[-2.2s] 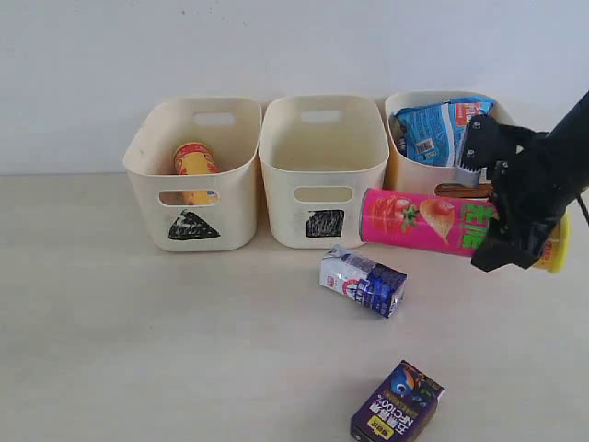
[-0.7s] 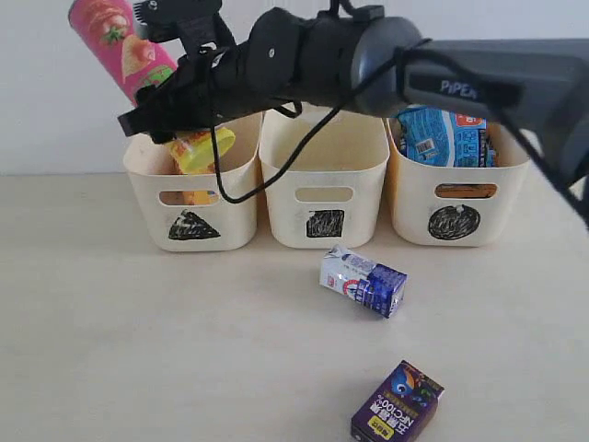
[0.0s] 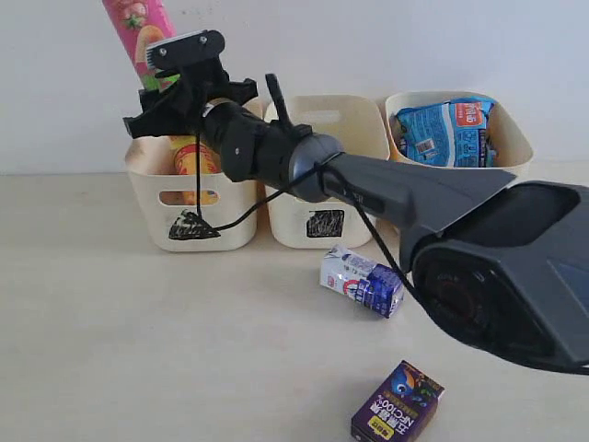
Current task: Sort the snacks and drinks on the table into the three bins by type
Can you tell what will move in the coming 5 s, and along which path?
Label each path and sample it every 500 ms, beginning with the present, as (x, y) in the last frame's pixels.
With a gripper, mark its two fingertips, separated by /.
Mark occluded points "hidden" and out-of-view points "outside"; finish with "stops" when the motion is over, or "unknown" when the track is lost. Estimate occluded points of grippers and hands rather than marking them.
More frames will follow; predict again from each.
pink chip can: (158, 64) (177, 99) (196, 133) stops
robot's right gripper: (145, 98)/(189, 83) (181, 115)/(223, 102) (168, 124)/(207, 112) (181, 163)/(181, 163) (258, 200)/(258, 200) (364, 227)/(364, 227) (571, 243)/(571, 243) outside outside outside outside

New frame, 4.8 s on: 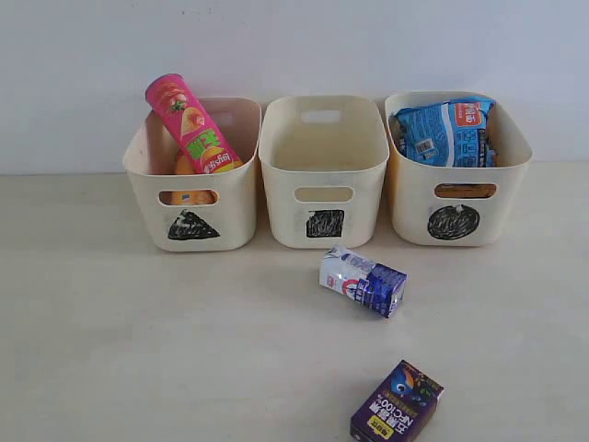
robot's left gripper: outside outside outside outside outside outside outside (139, 224)/(142, 227) (271, 304)/(274, 307) (344, 338)/(347, 341) (361, 351)/(420, 412)

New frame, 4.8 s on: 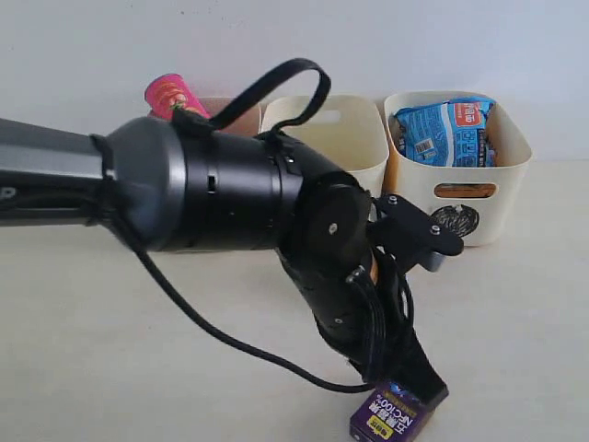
purple juice carton: (397, 404) (397, 406) (391, 408) (389, 373) (372, 216) (348, 103) (339, 107) (334, 124) (318, 154) (305, 179) hidden
robot's left gripper: (373, 349)/(392, 370) (357, 365)/(423, 440) (370, 373)/outside (387, 373)/(420, 412) (394, 180)/(430, 208) (341, 73)/(375, 91) (333, 96)/(364, 112) (334, 94)/(364, 111) (331, 85)/(370, 106) (331, 64)/(371, 85) (332, 156)/(334, 159)

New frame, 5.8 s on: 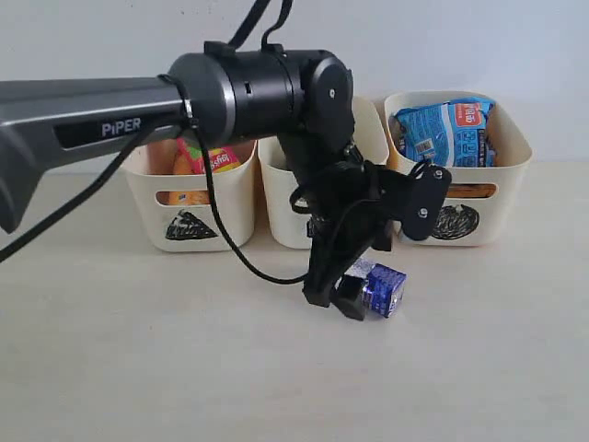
blue and white milk carton: (363, 281) (363, 281) (361, 282) (358, 272) (366, 190) (382, 88) (357, 90) (350, 132) (337, 173) (329, 182) (321, 191)
robot's left gripper: (387, 257)/(362, 312) (396, 249)/(377, 319) (384, 256)/(375, 318) (372, 286)/(368, 316) (383, 189)/(389, 221) (382, 65)/(403, 93) (357, 78)/(379, 102) (357, 99)/(378, 123) (352, 94)/(383, 127) (374, 118)/(377, 121) (321, 161)/(323, 163)

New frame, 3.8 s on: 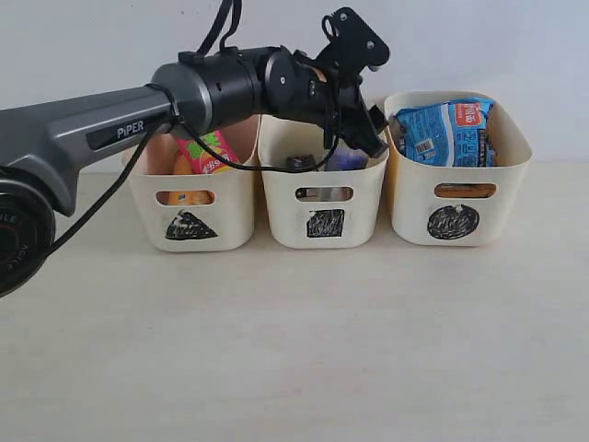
blue and white milk carton: (340, 169) (332, 178) (324, 187) stops
robot's left gripper: (353, 94)/(382, 126) (358, 102)/(379, 122) (354, 160)/(356, 162) (269, 190)/(272, 192) (174, 286)/(177, 288) (117, 333)/(120, 337) (38, 300)/(41, 304) outside outside outside outside

